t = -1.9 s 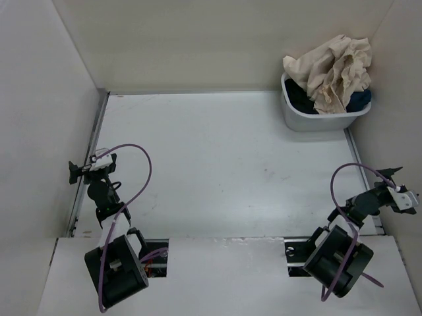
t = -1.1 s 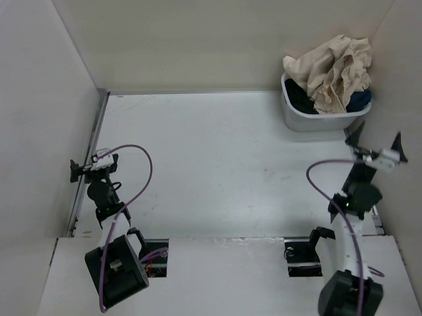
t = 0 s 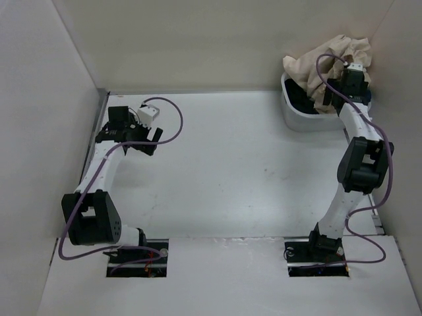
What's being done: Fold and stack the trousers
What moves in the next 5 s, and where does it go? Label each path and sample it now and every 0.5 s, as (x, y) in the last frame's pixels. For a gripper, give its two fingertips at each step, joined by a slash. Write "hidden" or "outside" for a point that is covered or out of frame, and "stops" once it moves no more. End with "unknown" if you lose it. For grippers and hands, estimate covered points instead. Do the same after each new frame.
beige trousers: (332, 71) (332, 71) (217, 53) (189, 152) (214, 177) (226, 189) (230, 185) (233, 166) (204, 100) (190, 122) (212, 142)
robot's left gripper: (136, 135)/(156, 147) (125, 135)/(147, 146) (102, 135)/(127, 140) (82, 117)/(111, 121) (129, 144)/(147, 160) (139, 170)/(153, 187) (160, 182)/(170, 200) (165, 206)/(167, 210) (114, 111)/(115, 111) (126, 142)/(130, 145) (102, 166)/(118, 180)
robot's right gripper: (333, 100)/(354, 103) (341, 86)/(341, 86) outside (235, 84)/(235, 84) (290, 152)/(303, 160) (295, 154)/(305, 165) (300, 155)/(300, 155) (314, 124)/(314, 124) (305, 60)/(305, 60) (306, 112)/(306, 112) (318, 159)/(318, 159)

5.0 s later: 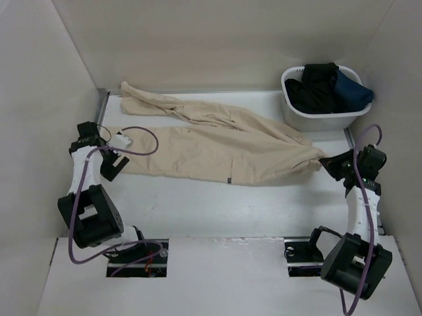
beige trousers: (214, 144) (216, 145) (217, 153) (218, 156) (222, 157) (222, 166) (222, 168) (222, 168) (222, 168) (221, 168) (219, 169)
robot's left gripper: (96, 164)/(112, 178) (101, 163)/(104, 167) (82, 180)/(83, 181) (87, 183)/(88, 184) (83, 187)/(85, 188) (83, 194)/(94, 205) (99, 94)/(115, 103) (128, 90)/(146, 91) (137, 92)/(156, 93) (147, 104)/(149, 104) (135, 99)/(137, 100)
robot's right gripper: (320, 159)/(320, 159) (321, 163)/(321, 164) (321, 163)/(326, 173) (303, 191)/(308, 206) (317, 195)/(317, 195) (338, 196)/(335, 216) (313, 138)/(327, 153) (292, 133)/(306, 143) (287, 135)/(301, 145) (298, 136)/(311, 149) (300, 148)/(313, 157)

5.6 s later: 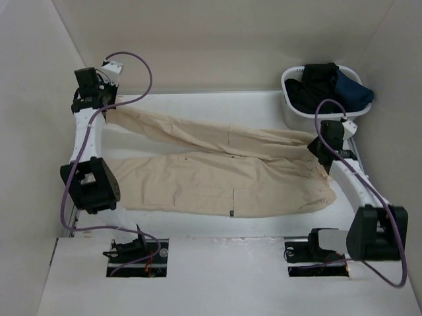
beige trousers: (216, 171) (212, 171) (208, 179) (208, 181) (208, 181) (208, 181) (208, 180) (209, 178) (207, 180) (205, 184) (206, 184)
robot's left gripper: (110, 97)/(113, 98) (107, 135)/(110, 136) (102, 167)/(117, 171) (106, 186)/(122, 186) (104, 181)/(119, 188) (103, 175)/(114, 189) (114, 182)/(118, 188) (102, 171)/(103, 172) (78, 147)/(79, 148) (94, 201)/(95, 202) (89, 200)/(90, 202)
robot's right gripper: (315, 146)/(315, 146) (317, 162)/(318, 162) (314, 175)/(315, 176) (307, 171)/(317, 184) (316, 170)/(324, 185) (314, 166)/(318, 188) (308, 171)/(309, 180) (316, 156)/(316, 157) (312, 151)/(312, 152) (306, 194)/(309, 203) (309, 187)/(314, 209)

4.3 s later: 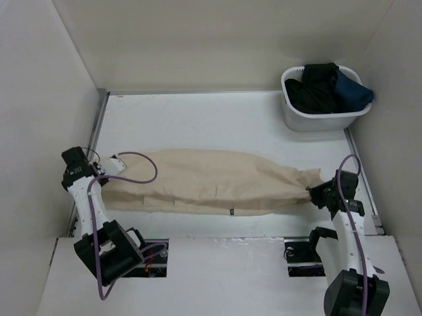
beige trousers: (204, 183) (206, 184) (207, 184) (211, 184) (217, 183) (211, 177) (198, 178) (194, 178) (194, 178) (194, 178) (216, 169)
robot's left gripper: (87, 187)/(88, 188) (92, 201)/(93, 202) (85, 210)/(86, 212) (54, 155)/(70, 168) (98, 180)/(111, 185) (116, 170)/(127, 176) (118, 167)/(126, 173) (111, 154)/(122, 162) (103, 132)/(118, 142) (111, 171)/(124, 179) (128, 165)/(139, 174)
robot's right gripper: (306, 189)/(307, 192) (307, 186)/(312, 208) (312, 186)/(314, 194) (322, 186)/(322, 186) (327, 178)/(327, 178) (307, 140)/(307, 140) (211, 166)/(211, 166) (175, 191)/(186, 178) (263, 179)/(277, 188) (256, 188)/(264, 193) (290, 163)/(290, 163)

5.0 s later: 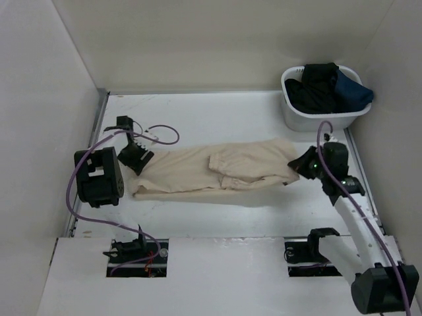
beige trousers: (216, 169) (213, 168) (195, 166) (183, 163) (170, 163) (167, 163) (167, 163) (184, 168) (203, 174) (205, 176) (210, 174)
robot's left gripper: (128, 165)/(140, 174) (156, 152)/(167, 160) (147, 157)/(158, 163) (142, 155)/(153, 159) (129, 150)/(143, 154) (112, 122)/(130, 129) (138, 145)/(143, 146) (139, 145)/(142, 145) (169, 153)/(173, 153) (173, 142)/(182, 144) (180, 154)/(180, 154)
robot's right gripper: (290, 163)/(290, 163) (252, 145)/(252, 145) (179, 164)/(179, 164) (159, 157)/(159, 157) (133, 164)/(147, 148) (194, 148)/(212, 145) (198, 185)/(209, 189) (209, 189)/(209, 189) (248, 186)/(258, 193) (241, 153)/(251, 161) (248, 153)/(248, 153)

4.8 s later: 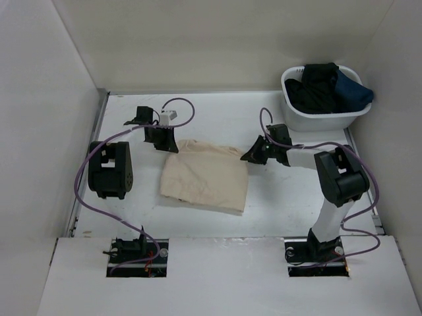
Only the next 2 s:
beige trousers: (205, 176) (221, 168) (227, 166) stops
robot's left gripper: (177, 151)/(178, 151) (181, 147)/(182, 147) (179, 146)/(183, 146) (129, 139)/(142, 139) (111, 141)/(127, 141)
robot's right gripper: (242, 158)/(242, 158) (256, 142)/(257, 143) (256, 132)/(269, 142) (303, 139)/(325, 148) (330, 142)/(352, 156)

